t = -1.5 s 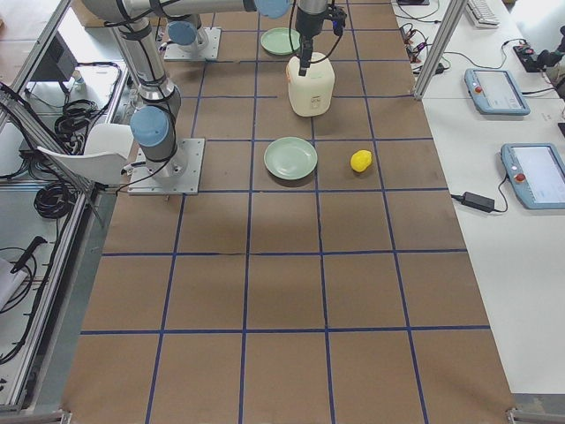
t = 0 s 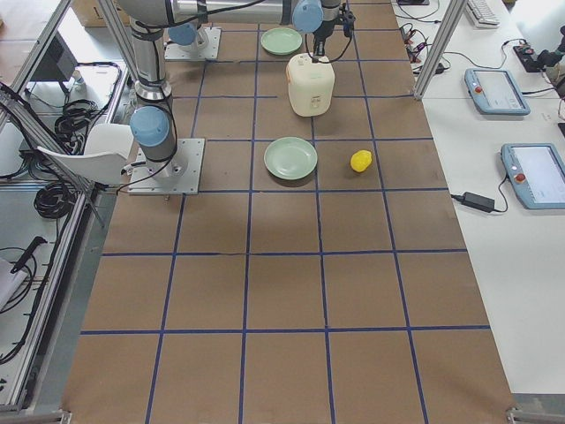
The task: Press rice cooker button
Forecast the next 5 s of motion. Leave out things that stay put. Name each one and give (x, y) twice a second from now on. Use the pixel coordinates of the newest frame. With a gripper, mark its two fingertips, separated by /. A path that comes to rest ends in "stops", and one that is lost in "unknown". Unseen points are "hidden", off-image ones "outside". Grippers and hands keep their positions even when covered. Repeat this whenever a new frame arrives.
cream rice cooker lid: (311, 68) (311, 68) (311, 68) (311, 68) (311, 68) (311, 68) (311, 68) (311, 63) (311, 56) (311, 49) (310, 44)
robot gripper: (314, 62)/(317, 62) (315, 67)/(318, 67) (316, 72)/(319, 72) (317, 73)/(320, 73) (318, 75)/(321, 75) (319, 76)/(321, 76) (319, 77)/(321, 77) (319, 70)/(322, 70) (320, 59)/(324, 59) (321, 48)/(325, 48) (316, 55)/(320, 55)

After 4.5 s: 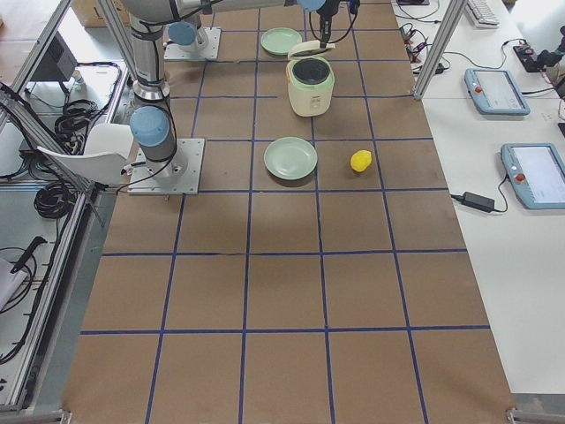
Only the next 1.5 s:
cream rice cooker lid: (311, 49) (310, 44) (309, 40) (309, 37)
robot gripper: (321, 48)/(325, 48) (316, 55)/(320, 55) (312, 62)/(315, 62) (308, 67)/(312, 67)

